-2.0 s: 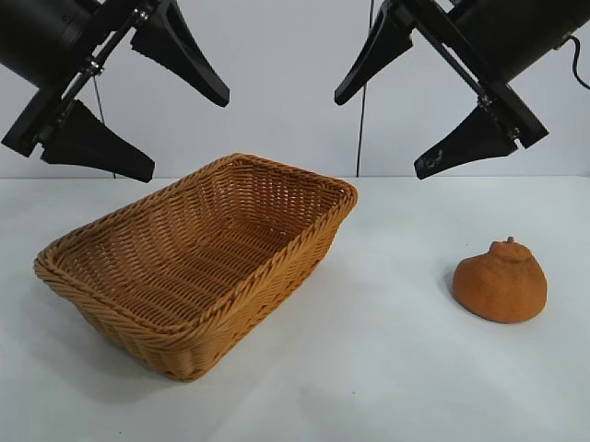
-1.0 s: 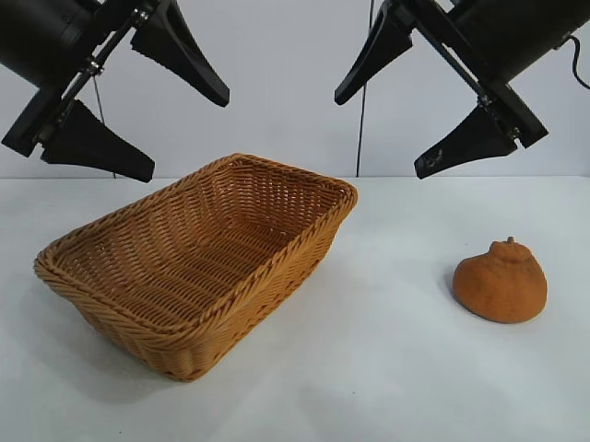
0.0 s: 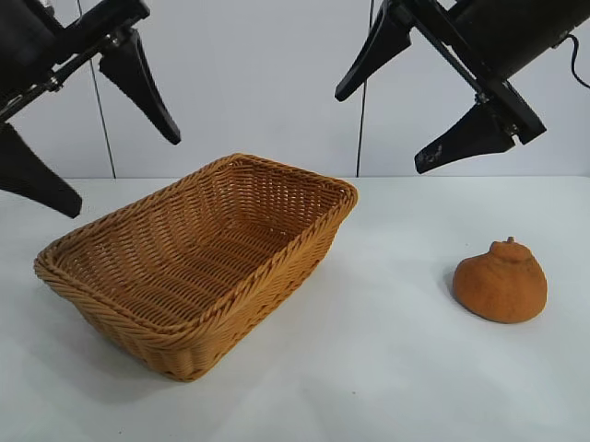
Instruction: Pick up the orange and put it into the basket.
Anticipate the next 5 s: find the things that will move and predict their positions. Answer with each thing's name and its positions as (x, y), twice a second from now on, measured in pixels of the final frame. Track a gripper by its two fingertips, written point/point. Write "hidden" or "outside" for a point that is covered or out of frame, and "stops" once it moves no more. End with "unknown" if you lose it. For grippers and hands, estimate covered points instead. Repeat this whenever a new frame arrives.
brown wicker basket: (197, 263) (197, 263) (197, 263) (220, 263) (235, 238) (238, 219) (245, 251) (258, 283) stops
left gripper: (77, 213)/(177, 142) (30, 299)/(136, 224) (64, 345)/(155, 277) (102, 340)/(126, 309) (104, 271)/(122, 252) (81, 212)/(116, 223) (84, 233)/(126, 245) (90, 276)/(158, 270) (56, 196)/(147, 179) (6, 167)/(19, 154) outside

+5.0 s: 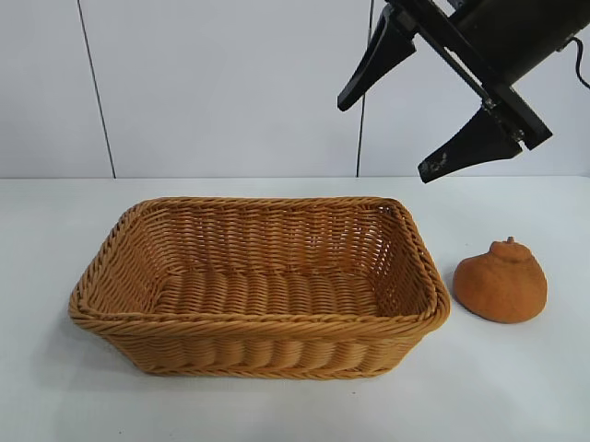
orange with knobby top: (500, 283) (500, 283) (500, 283) (500, 283) (500, 283) (500, 276) (496, 230) (464, 139) (278, 137) (261, 250) (269, 289)
right gripper: (341, 108)/(422, 179) (341, 108)/(422, 179) (376, 116)/(464, 171) (443, 152)/(542, 177) (459, 225)/(553, 247) (474, 265)/(542, 279) (494, 227)/(526, 217) (462, 137)/(500, 124) (277, 138)/(313, 128) (251, 250)/(288, 243) (246, 258)/(312, 257)

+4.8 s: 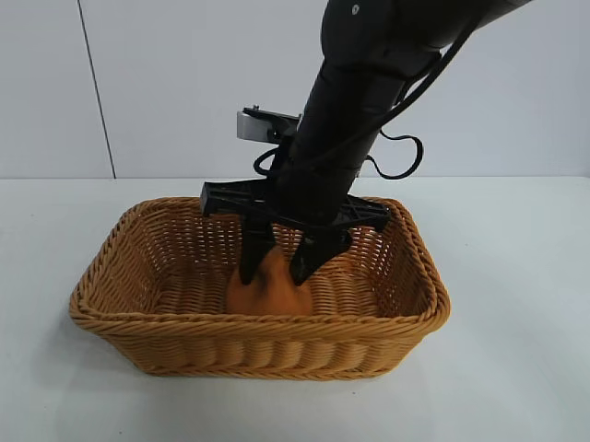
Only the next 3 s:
right gripper: (245, 283)/(297, 284) (251, 203)/(344, 201) (330, 113)/(419, 109) (491, 99)/(561, 97) (536, 136)/(588, 138) outside outside

